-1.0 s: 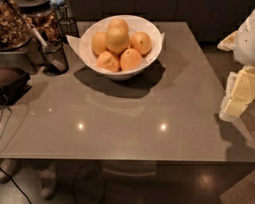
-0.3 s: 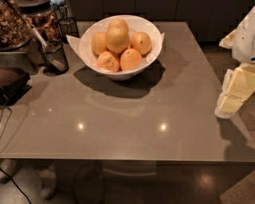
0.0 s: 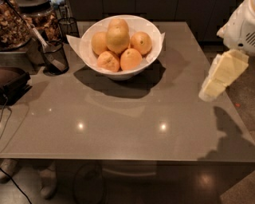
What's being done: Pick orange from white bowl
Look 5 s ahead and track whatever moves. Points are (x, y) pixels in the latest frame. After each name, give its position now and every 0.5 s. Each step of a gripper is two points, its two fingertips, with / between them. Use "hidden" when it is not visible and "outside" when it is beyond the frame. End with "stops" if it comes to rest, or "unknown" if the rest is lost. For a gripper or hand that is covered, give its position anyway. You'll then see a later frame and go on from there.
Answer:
robot gripper with yellow fingers: (205, 98)/(218, 34) (196, 84)/(215, 26) (184, 74)/(206, 20) (173, 69)/(195, 16) (165, 69)/(188, 16) (141, 49)/(163, 5) (126, 42)/(147, 3) (115, 42)/(136, 5) (108, 43)/(128, 10) (109, 44)/(127, 15) (109, 47)/(127, 19)

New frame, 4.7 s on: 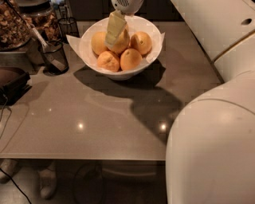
orange: (118, 40) (118, 40) (118, 40) (118, 40) (118, 40) (119, 38) (120, 34) (121, 28) (121, 23) (121, 24) (124, 31)
robot gripper with yellow fingers: (109, 45)/(127, 16) (109, 49)/(126, 21) (108, 51)/(125, 24) (110, 54)/(124, 28) (113, 53)/(124, 30) (114, 51)/(124, 29) (114, 48)/(125, 26) (115, 44)/(126, 21) (115, 40)/(127, 16) (112, 43)/(127, 16) (112, 52)/(129, 22)

